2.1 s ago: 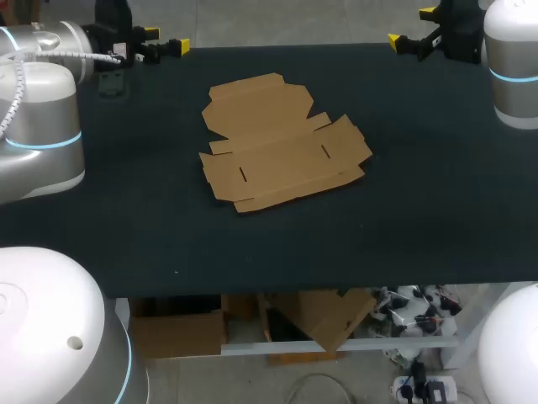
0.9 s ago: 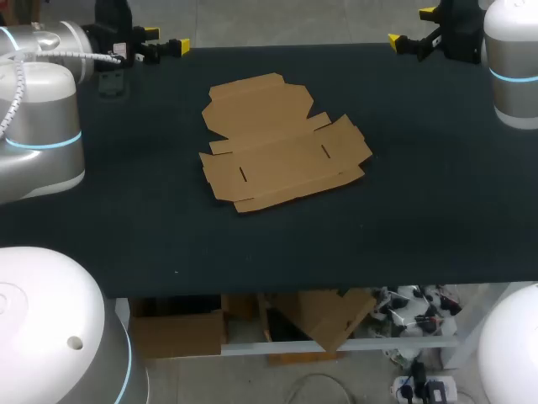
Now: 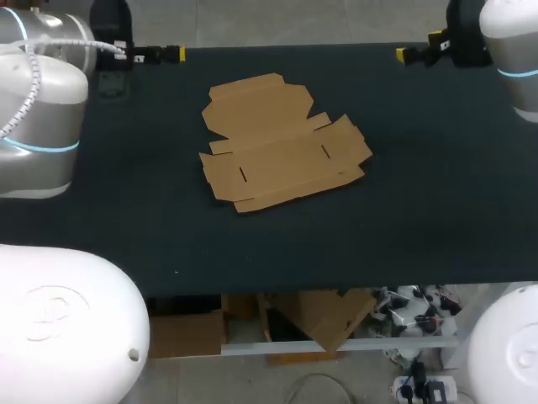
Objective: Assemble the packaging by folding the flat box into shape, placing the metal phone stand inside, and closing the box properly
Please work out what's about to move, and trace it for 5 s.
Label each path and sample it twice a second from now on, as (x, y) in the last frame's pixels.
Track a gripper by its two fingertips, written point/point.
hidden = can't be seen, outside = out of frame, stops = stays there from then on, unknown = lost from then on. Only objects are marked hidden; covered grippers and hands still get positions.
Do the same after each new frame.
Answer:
left gripper: (185, 54)/(151, 57) (181, 81)/(144, 88) (177, 102)/(141, 109) (180, 111)/(143, 120) (183, 120)/(145, 131) (184, 130)/(145, 143) (182, 139)/(144, 154) (181, 142)/(144, 157) (178, 144)/(142, 160) (175, 147)/(139, 162) (174, 149)/(139, 164)
right gripper: (397, 55)/(428, 36) (398, 73)/(432, 66) (399, 88)/(432, 84) (396, 97)/(429, 97) (393, 106)/(426, 109) (387, 115)/(420, 120) (375, 122)/(407, 128) (362, 130)/(392, 137) (352, 133)/(378, 143) (347, 136)/(366, 143) (347, 138)/(354, 141)

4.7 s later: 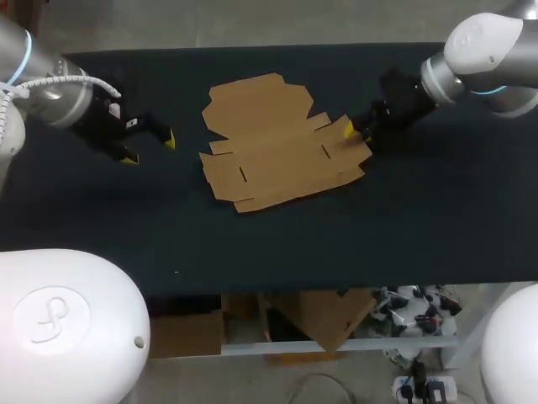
flat brown cardboard box: (280, 147) (277, 147) (279, 155) (280, 162) (280, 163) (280, 163) (280, 163) (280, 163) (277, 165) (279, 174) (283, 180)
left gripper: (174, 148)/(139, 163) (174, 150)/(139, 165) (175, 152)/(139, 167) (176, 154)/(140, 169) (175, 152)/(140, 167) (174, 143)/(138, 156) (181, 133)/(145, 144) (182, 136)/(146, 147) (179, 140)/(143, 151) (177, 143)/(142, 154) (176, 148)/(140, 160)
right gripper: (346, 137)/(361, 142) (347, 139)/(350, 141) (350, 154)/(353, 156) (353, 165)/(358, 169) (354, 158)/(370, 173) (358, 149)/(382, 163) (351, 149)/(377, 166) (346, 155)/(364, 163) (345, 162)/(347, 163) (349, 173)/(351, 174) (354, 183)/(356, 185)

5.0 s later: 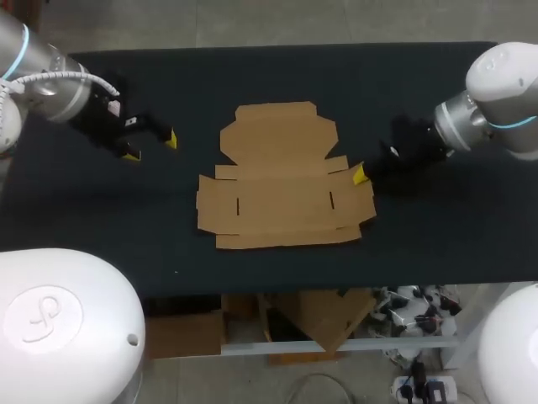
flat brown cardboard box: (283, 180) (284, 184) (284, 187) (284, 189) stops
left gripper: (176, 148)/(140, 160) (176, 151)/(140, 163) (176, 152)/(140, 164) (176, 152)/(140, 166) (176, 151)/(140, 164) (175, 148)/(139, 160) (168, 145)/(139, 155) (155, 147)/(148, 150) (157, 153)/(156, 155) (165, 159)/(163, 161) (173, 161)/(171, 163)
right gripper: (354, 183)/(356, 185) (356, 188)/(358, 189) (356, 191)/(358, 193) (356, 194)/(359, 196) (356, 189)/(365, 195) (362, 175)/(382, 190) (386, 148)/(409, 163) (400, 135)/(406, 139) (394, 138)/(396, 139) (385, 143)/(386, 145) (375, 146)/(377, 148)

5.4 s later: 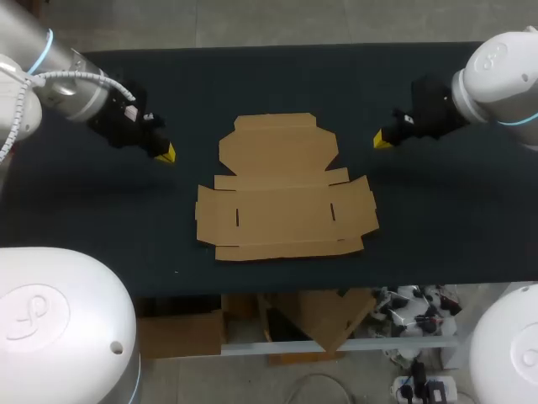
left gripper: (174, 161)/(172, 162) (180, 165)/(178, 167) (188, 171)/(186, 173) (197, 177)/(194, 179) (200, 180)/(198, 182) (201, 181)/(198, 183) (202, 182)/(199, 184) (203, 183)/(200, 185) (203, 184)/(201, 186) stops
right gripper: (374, 146)/(376, 148) (366, 151)/(367, 153) (363, 159)/(364, 161) (359, 167)/(361, 169) (356, 172)/(358, 174) (352, 175)/(355, 178) stops

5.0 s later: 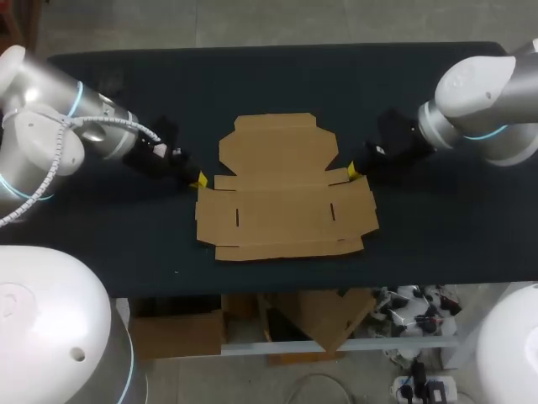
left gripper: (207, 185)/(204, 189) (210, 185)/(207, 189) (212, 185)/(210, 189) (213, 185)/(212, 188) (216, 185)/(214, 188) (220, 184)/(218, 188) (222, 184)/(221, 187) (225, 184)/(224, 187) (228, 183)/(226, 187) (231, 183)/(229, 186) (234, 182)/(232, 185)
right gripper: (349, 178)/(351, 180) (348, 178)/(351, 180) (348, 177)/(350, 180) (347, 177)/(349, 180) (345, 176)/(348, 180) (344, 176)/(346, 179) (342, 175)/(344, 178) (340, 175)/(342, 178) (338, 174)/(340, 177) stops

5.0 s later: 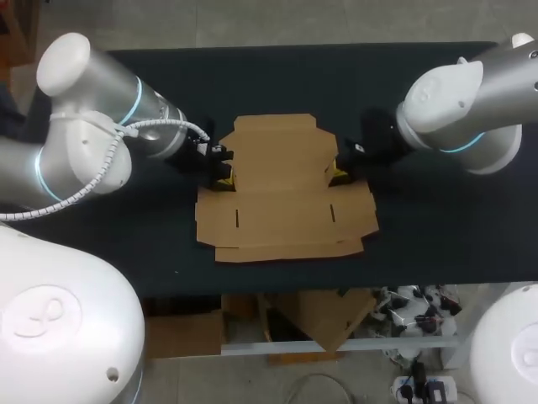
left gripper: (234, 182)/(232, 185) (236, 182)/(234, 186) (239, 183)/(236, 186) (241, 183)/(238, 186) (243, 183)/(241, 186) (247, 184)/(244, 187) (250, 185)/(247, 187) (251, 186)/(249, 188) (245, 182)/(242, 183) (233, 174)/(230, 176) (221, 171)/(219, 173)
right gripper: (334, 173)/(335, 177) (330, 174)/(332, 177) (327, 174)/(329, 178) (324, 175)/(326, 178) (321, 175)/(324, 178) (318, 176)/(321, 179) (316, 177)/(318, 180) (315, 180)/(317, 183) (319, 176)/(322, 178) (343, 171)/(344, 173) (359, 167)/(361, 168)

